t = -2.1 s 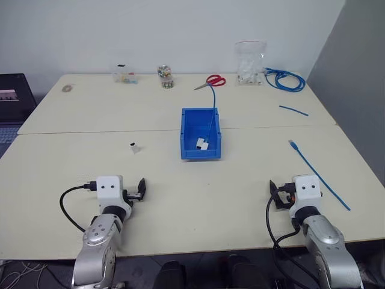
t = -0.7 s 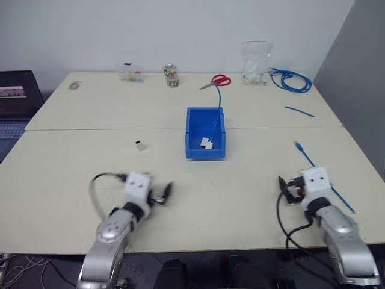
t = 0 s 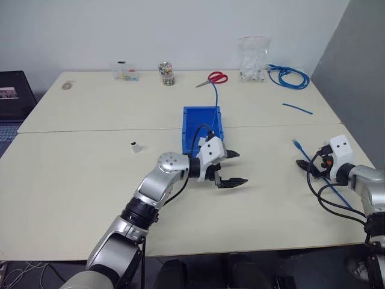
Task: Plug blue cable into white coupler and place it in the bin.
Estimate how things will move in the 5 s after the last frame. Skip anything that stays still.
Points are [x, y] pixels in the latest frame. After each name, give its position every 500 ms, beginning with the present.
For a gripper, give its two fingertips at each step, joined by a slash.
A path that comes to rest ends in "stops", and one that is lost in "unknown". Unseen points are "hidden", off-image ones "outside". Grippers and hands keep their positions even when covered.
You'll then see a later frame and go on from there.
blue cable with plug: [321, 175] [322, 175] [299, 182] [270, 190] [245, 197] [233, 200] [227, 202] stops
left gripper: [240, 155]/[248, 180] [244, 158]/[253, 184] [217, 176]/[228, 202] [185, 196]/[200, 222] [159, 210]/[178, 236] [157, 202]/[181, 224] [156, 196]/[176, 220] [152, 209]/[164, 235] [150, 212]/[166, 237] [163, 178]/[176, 202] [159, 203]/[172, 228]
right gripper: [296, 161]/[321, 149] [303, 159]/[315, 155] [278, 168]/[284, 166] [248, 179]/[251, 176] [222, 188]/[223, 185] [215, 194]/[216, 184] [218, 198]/[222, 181] [214, 203]/[220, 184] [214, 200]/[220, 179] [218, 194]/[225, 173] [217, 204]/[223, 184]

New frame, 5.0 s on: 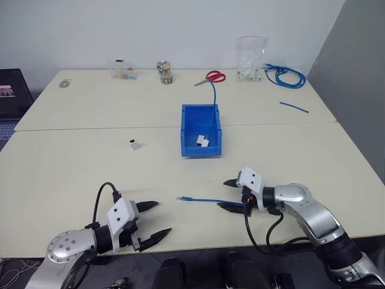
blue cable with plug: [227, 202] [226, 202] [226, 202] [226, 201] [226, 201] [226, 201] [227, 202] [226, 201] [226, 196] [226, 193] [224, 189]
left gripper: [159, 203]/[172, 228] [159, 207]/[174, 231] [161, 205]/[176, 230] [162, 205]/[177, 230] [162, 205]/[178, 230] [163, 205]/[179, 230] [165, 203]/[180, 227] [166, 193]/[179, 218] [166, 199]/[179, 225] stops
right gripper: [217, 204]/[223, 184] [215, 202]/[221, 182] [215, 201]/[221, 181] [215, 199]/[222, 180] [215, 197]/[222, 178] [216, 195]/[223, 177] [218, 196]/[225, 177] [221, 202]/[228, 181] [217, 197]/[225, 178] [219, 194]/[227, 175] [219, 191]/[227, 173]

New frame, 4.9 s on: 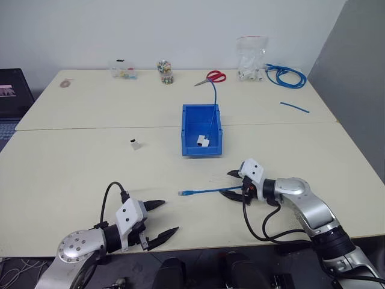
blue cable with plug: [224, 189] [223, 189] [223, 189] [226, 189] [225, 187] [223, 182] [271, 153] [264, 155] [258, 149] stops
left gripper: [165, 201]/[179, 227] [166, 199]/[179, 225] [171, 190]/[181, 215] [187, 182]/[187, 206] [187, 187]/[187, 199] [184, 187]/[185, 192] [223, 180]/[223, 183] [221, 184]/[222, 187] [220, 180]/[221, 182] stops
right gripper: [218, 191]/[227, 173] [220, 192]/[227, 174] [225, 200]/[232, 179] [236, 205]/[245, 184] [240, 204]/[250, 184] [237, 202]/[248, 182] [219, 188]/[225, 182] [218, 179]/[221, 178] [222, 179]/[224, 178] [223, 179]/[224, 178] [220, 176]/[222, 175]

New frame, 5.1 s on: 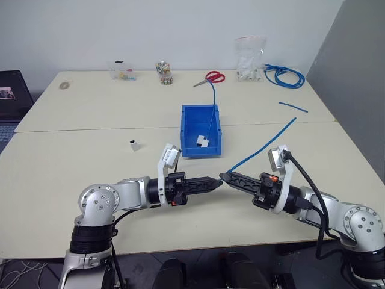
blue cable with plug: [260, 151] [262, 143] [264, 134] [266, 125] [274, 125] [277, 125] [280, 120] [246, 129] [235, 134] [229, 138] [223, 142]
small white coupler: [134, 145] [137, 144] [140, 142] [144, 140] hidden hidden [160, 171] [212, 190] stops
left gripper: [221, 181]/[223, 183] [196, 172]/[205, 173] [165, 161]/[183, 161] [134, 151]/[161, 149] [133, 140]/[156, 138] [136, 142]/[146, 141] [156, 170]/[167, 174] [215, 188]/[218, 198] stops
right gripper: [219, 175]/[222, 174] [220, 170]/[223, 169] [221, 164]/[224, 162] [223, 158]/[224, 155] [229, 155]/[230, 154] [231, 154]/[233, 152] [232, 152]/[234, 149] [218, 182]/[220, 177] [211, 185]/[213, 180] [210, 188]/[211, 182] [208, 191]/[209, 184]

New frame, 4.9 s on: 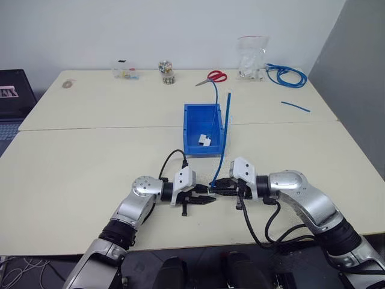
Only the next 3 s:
blue cable with plug: [225, 141] [214, 143] [214, 148] [216, 153] [215, 151] [214, 152] [245, 89]
small white coupler: [211, 192] [210, 194] [209, 196] [208, 197] [207, 197] [206, 198] [209, 147]
left gripper: [214, 190]/[217, 199] [212, 192]/[215, 202] [211, 194]/[214, 203] [210, 196]/[213, 205] [209, 196]/[212, 205] [209, 195]/[212, 205] [194, 160]/[209, 184]
right gripper: [208, 190]/[210, 183] [206, 193]/[208, 185] [205, 195]/[206, 188] [204, 197]/[206, 190] [203, 197]/[205, 190] [202, 197]/[204, 190] [211, 139]/[212, 135]

